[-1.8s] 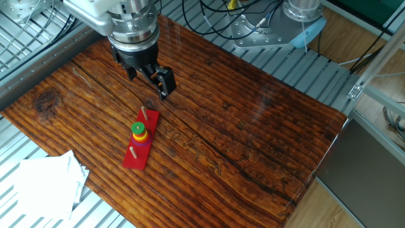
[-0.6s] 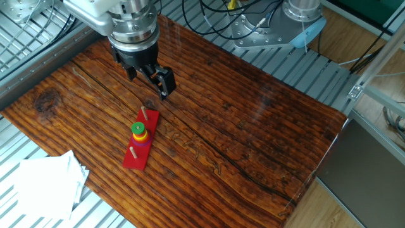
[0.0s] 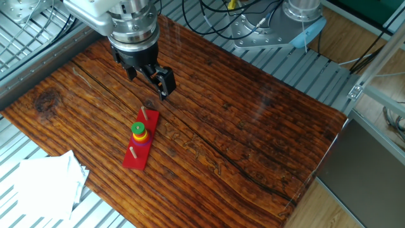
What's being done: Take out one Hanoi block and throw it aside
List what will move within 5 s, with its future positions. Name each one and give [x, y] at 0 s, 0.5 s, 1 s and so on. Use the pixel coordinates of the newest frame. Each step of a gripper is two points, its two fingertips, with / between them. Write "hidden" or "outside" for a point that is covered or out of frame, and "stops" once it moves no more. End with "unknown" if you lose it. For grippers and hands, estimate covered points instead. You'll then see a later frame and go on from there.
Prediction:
gripper: [162, 94]/[134, 75] [162, 94]/[134, 75] [141, 87]/[140, 87] [137, 89]/[137, 89] [143, 100]/[143, 100] [151, 105]/[150, 104] [145, 99]/[144, 99] [155, 103]/[154, 103] [153, 120]/[135, 110] [139, 133]/[117, 124] [146, 133]/[125, 125]

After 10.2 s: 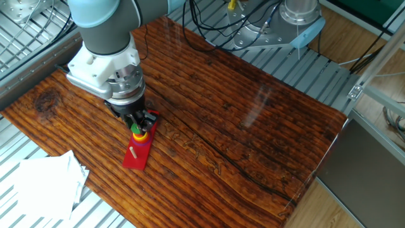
green Hanoi ring: [137, 128] [136, 125] [140, 126] [152, 134] [162, 141] [168, 146] [171, 148] [174, 149] stops
gripper: [143, 131]/[133, 127] [141, 128]/[132, 123] [144, 128]/[135, 123] [155, 135]/[147, 130] [169, 145]/[162, 140] [174, 149]/[166, 143] [176, 149]/[167, 143] [178, 150]/[165, 141] [180, 151]/[164, 140] [178, 148]/[163, 138] [168, 144]/[157, 137]

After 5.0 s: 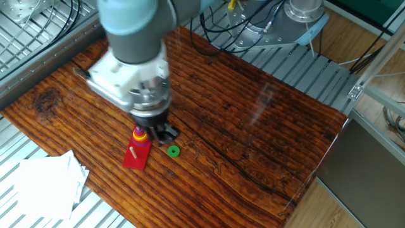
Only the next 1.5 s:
gripper: [162, 143]/[154, 138] [136, 136]/[135, 136] [120, 136]/[120, 135] [110, 142]/[110, 142]

